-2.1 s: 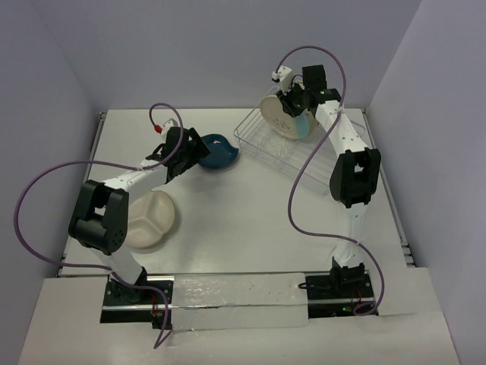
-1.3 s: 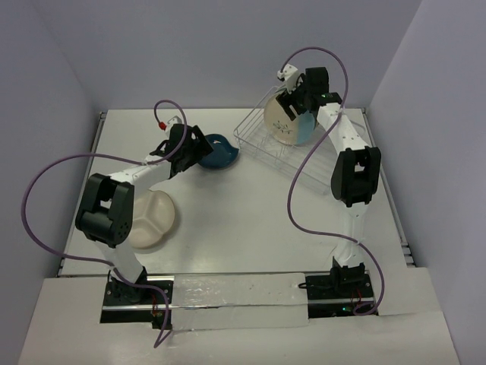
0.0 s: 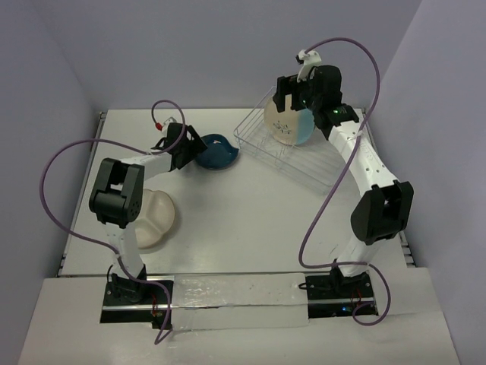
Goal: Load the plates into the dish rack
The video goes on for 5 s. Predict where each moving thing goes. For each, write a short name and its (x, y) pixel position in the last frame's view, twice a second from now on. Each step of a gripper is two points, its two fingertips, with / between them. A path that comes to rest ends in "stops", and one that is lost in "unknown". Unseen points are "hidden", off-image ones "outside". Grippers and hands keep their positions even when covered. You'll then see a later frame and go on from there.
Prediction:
dark blue leaf-shaped dish: (216, 151) (216, 151) (217, 149) (212, 160) (210, 171) (216, 173) (222, 165) (249, 127) (275, 106) (280, 116) (280, 118)
robot's left gripper: (188, 160)/(205, 147) (192, 155)/(203, 146) (196, 148)/(196, 148) (185, 158)/(185, 158) (190, 162)/(190, 162) (195, 165)/(195, 165) (193, 162)/(199, 161) (179, 143)/(199, 134) (156, 150)/(175, 136) (150, 158)/(169, 143) (148, 160)/(167, 145)
robot's right gripper: (274, 97)/(298, 91) (281, 108)/(307, 106) (287, 107)/(313, 107) (264, 121)/(286, 111) (233, 153)/(249, 139) (224, 168)/(236, 158) (235, 157)/(235, 156) (274, 109)/(275, 108) (297, 92)/(298, 91) (292, 98)/(293, 97) (290, 99)/(290, 98)

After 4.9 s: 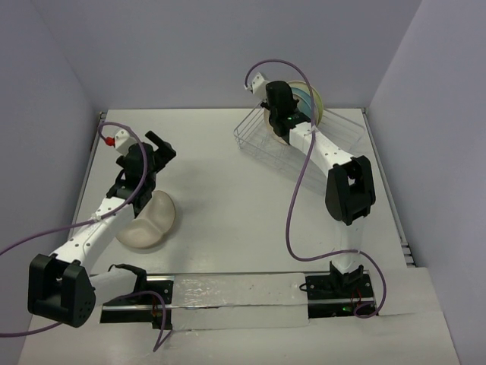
dark blue leaf-shaped dish: (280, 117) (280, 120) (280, 121) (280, 120) (277, 124) (273, 127) (273, 131) stops
robot's left gripper: (148, 160)/(168, 144) (146, 163)/(165, 147) (146, 164)/(165, 148) (146, 164)/(165, 148) (147, 165)/(166, 149) (147, 166)/(166, 150) (146, 170)/(165, 153) (141, 189)/(156, 168) (133, 217)/(143, 192) (130, 212)/(141, 189) (127, 209)/(139, 185)
robot's right gripper: (290, 99)/(291, 98) (288, 101)/(289, 100) (290, 99)/(291, 98) (290, 97)/(290, 96) (284, 107)/(285, 106) (285, 114)/(286, 113) (282, 121)/(289, 113) (271, 108)/(291, 91) (201, 139)/(215, 123) (167, 203)/(183, 195) (166, 208)/(185, 204)

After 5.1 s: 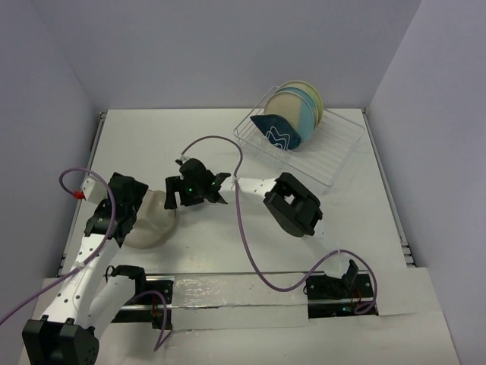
beige divided plate: (146, 219) (145, 221) (155, 217) (217, 158) (253, 118) (270, 108) (272, 113) (271, 122) (272, 125) stops
robot's left gripper: (127, 209)/(139, 185) (126, 208)/(138, 184) (127, 204)/(139, 181) (125, 198)/(138, 175) stops
robot's right gripper: (165, 208)/(183, 204) (165, 213)/(170, 212) (177, 203)/(178, 202) (232, 144)/(234, 143) (270, 95)/(272, 92) (277, 84)/(278, 82) (274, 90)/(275, 87) (273, 100)/(273, 98) (272, 105)/(273, 102) (278, 109)/(279, 107) (279, 110)/(280, 107)

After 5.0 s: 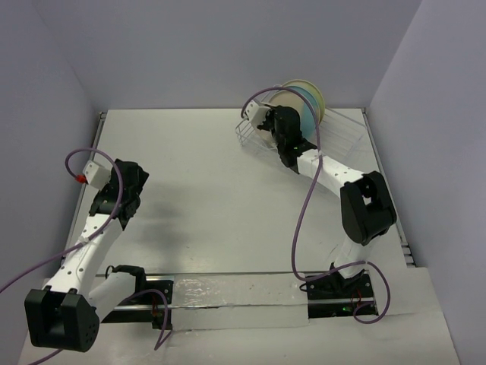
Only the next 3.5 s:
robot's left gripper: (124, 197)/(138, 174) (124, 197)/(137, 173) (123, 196)/(135, 172) (122, 196)/(135, 172) (123, 196)/(135, 173) (121, 195)/(134, 172) (122, 181)/(136, 159) (127, 167)/(144, 148)
robot's right gripper: (279, 110)/(280, 108) (278, 111)/(280, 107) (275, 108)/(276, 105) (285, 115)/(287, 112) (278, 115)/(281, 110) (271, 129)/(284, 108) (280, 95)/(307, 81) (318, 133)/(344, 143)

